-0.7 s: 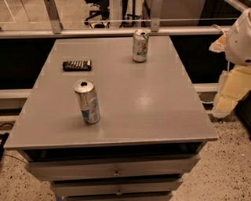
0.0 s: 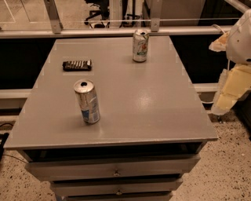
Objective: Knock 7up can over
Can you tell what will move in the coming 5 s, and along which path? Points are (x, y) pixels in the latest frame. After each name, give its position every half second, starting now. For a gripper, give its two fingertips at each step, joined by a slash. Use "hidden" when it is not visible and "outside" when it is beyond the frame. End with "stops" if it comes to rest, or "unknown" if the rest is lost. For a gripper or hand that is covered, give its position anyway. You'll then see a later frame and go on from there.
robot gripper with yellow fingers: (216, 113)/(210, 48) (200, 95)/(199, 41) (185, 78)/(188, 35) (171, 66)/(178, 32) (162, 63)/(172, 32) (154, 58)/(165, 31) (146, 57)/(155, 31) (139, 58)/(146, 33) (138, 59)/(144, 32) (144, 60)/(144, 31) (152, 61)/(149, 30)

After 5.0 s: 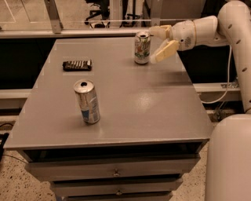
white and green 7up can: (142, 47) (142, 48) (142, 48) (142, 48) (142, 48) (142, 49) (140, 50) (137, 53) (130, 66) (126, 79) (127, 79)
robot gripper with yellow fingers: (152, 61)/(149, 30) (155, 62)/(151, 31) (159, 59)/(158, 27) (153, 56)/(155, 26) (148, 58)/(149, 26) (143, 62)/(143, 29) (145, 66)/(140, 32) (150, 69)/(136, 32) (152, 71)/(132, 34) (153, 74)/(132, 36) (157, 70)/(142, 32)

